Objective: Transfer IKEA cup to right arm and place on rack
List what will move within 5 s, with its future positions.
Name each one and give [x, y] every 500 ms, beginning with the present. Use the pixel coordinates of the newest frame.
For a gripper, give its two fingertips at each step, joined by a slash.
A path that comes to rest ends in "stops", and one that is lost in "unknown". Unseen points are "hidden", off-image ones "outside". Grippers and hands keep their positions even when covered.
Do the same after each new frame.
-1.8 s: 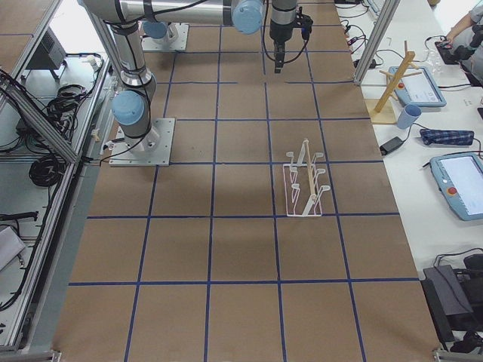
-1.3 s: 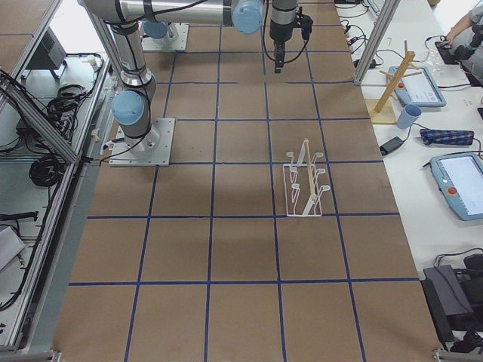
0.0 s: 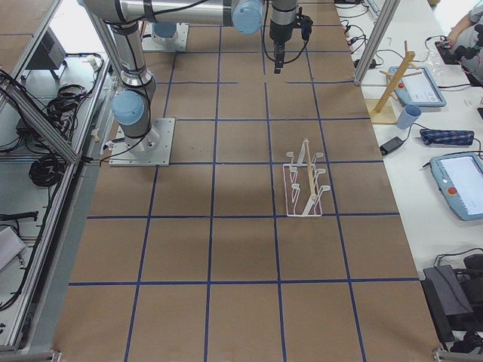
robot's left gripper: outside outside outside outside outside outside outside outside/[253, 2] [258, 3]/[257, 3] outside/[259, 0] outside

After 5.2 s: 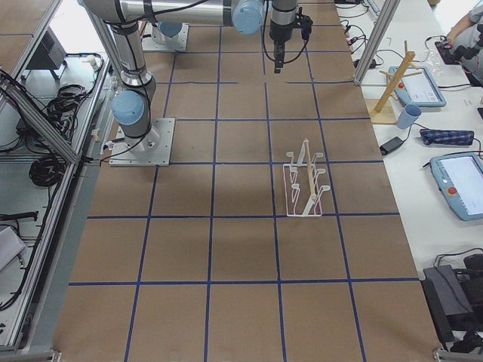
robot's left gripper: outside [274, 2]/[274, 2] [270, 10]/[270, 10] [264, 17]/[265, 16] [259, 20]/[259, 19] [264, 15]/[265, 14] [268, 14]/[268, 14] [268, 18]/[269, 17] stops
robot's right gripper: [277, 56]/[277, 72] [277, 57]/[278, 73] [282, 54]/[281, 74] [286, 43]/[283, 68] [292, 18]/[287, 46] [285, 10]/[284, 37] [280, 6]/[277, 32] [282, 1]/[278, 26] [282, 3]/[278, 29] [279, 8]/[275, 32] [276, 5]/[272, 29]

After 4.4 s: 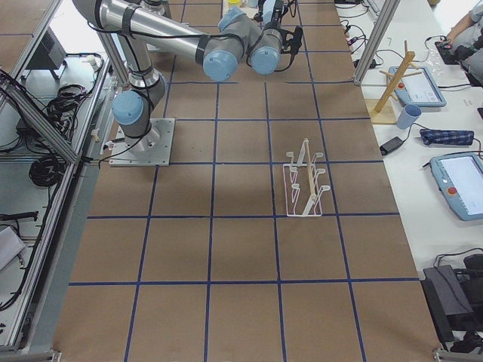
light blue cup: [269, 11] [269, 10] [270, 10] [270, 10] [270, 10] [270, 10] hidden hidden hidden [275, 108] [279, 125]
robot's left gripper: [266, 19]/[267, 18] [266, 18]/[267, 18] [266, 18]/[267, 18] [266, 18]/[267, 17] [266, 18]/[267, 17] [266, 19]/[267, 18] [259, 19]/[275, 7] [266, 23]/[284, 10] [280, 22]/[296, 9] [296, 19]/[309, 6] [293, 25]/[301, 21]
robot's right gripper: [280, 6]/[276, 31] [277, 6]/[273, 31] [276, 3]/[272, 27] [276, 5]/[273, 26] [276, 6]/[274, 23] [277, 5]/[275, 22] [277, 5]/[275, 22] [276, 5]/[274, 22] [269, 31]/[269, 48] [276, 81]/[277, 94] [287, 120]/[288, 133]

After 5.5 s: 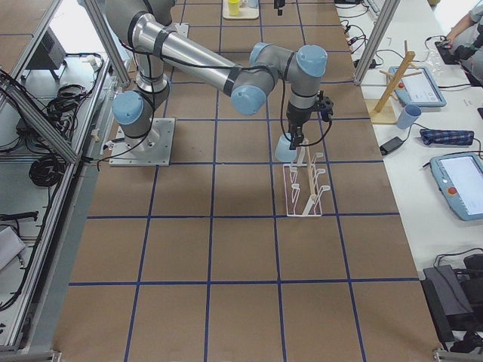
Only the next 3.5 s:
light blue cup: [285, 149] [286, 153] [287, 158] stops
robot's left gripper: [276, 9]/[280, 16] outside/[262, 0] outside outside stops
robot's right gripper: [291, 136]/[293, 148] [295, 140]/[296, 153] [299, 142]/[301, 156] [300, 138]/[303, 155] [295, 115]/[298, 135] [278, 79]/[280, 98] [271, 50]/[271, 67] [267, 46]/[267, 61]

